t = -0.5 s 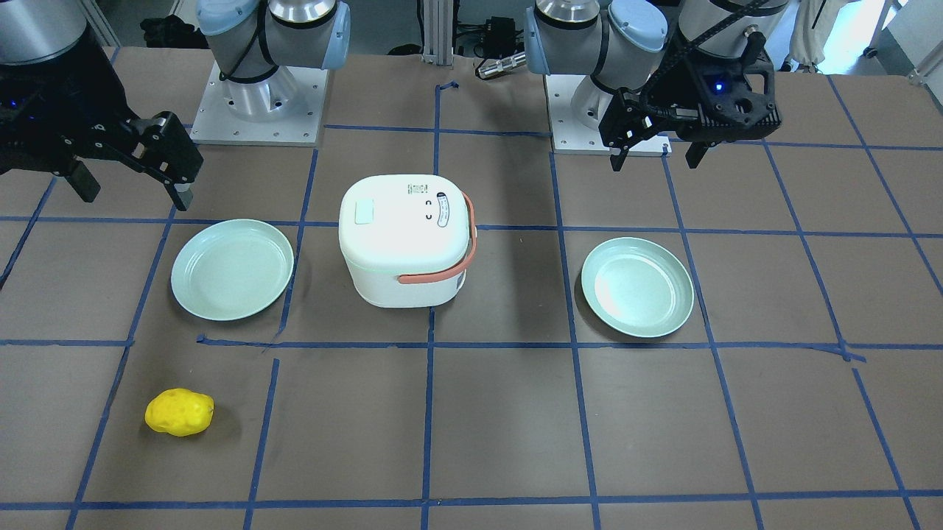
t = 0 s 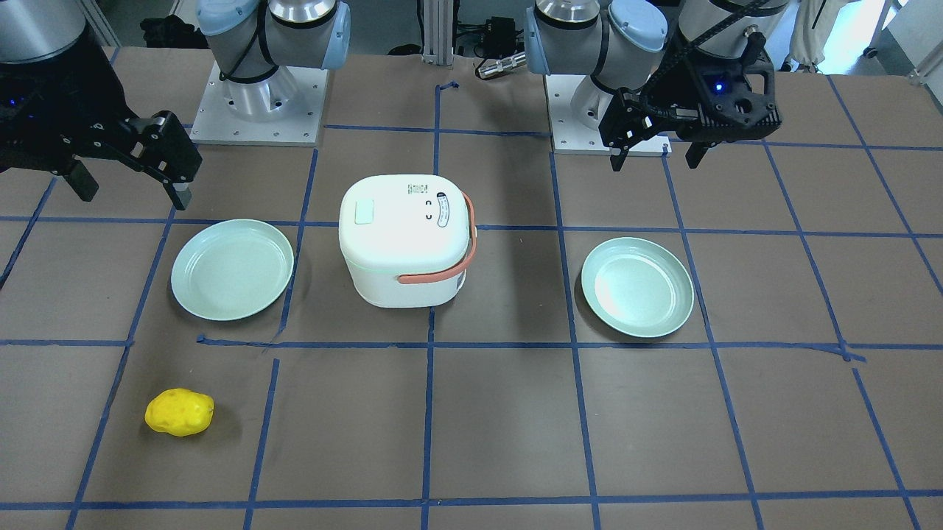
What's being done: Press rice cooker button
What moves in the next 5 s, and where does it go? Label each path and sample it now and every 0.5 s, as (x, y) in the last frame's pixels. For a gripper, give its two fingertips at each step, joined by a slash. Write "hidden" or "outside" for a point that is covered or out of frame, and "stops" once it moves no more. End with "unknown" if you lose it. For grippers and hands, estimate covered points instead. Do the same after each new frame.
robot's right gripper: (182, 203)/(95, 195) (181, 202)/(95, 194) (181, 201)/(94, 193) (181, 201)/(94, 192) (185, 201)/(98, 192) (247, 191)/(190, 189) (315, 186)/(315, 186) (351, 204)/(351, 204) (358, 206)/(358, 206) (359, 208)/(358, 208) (367, 209)/(334, 208)

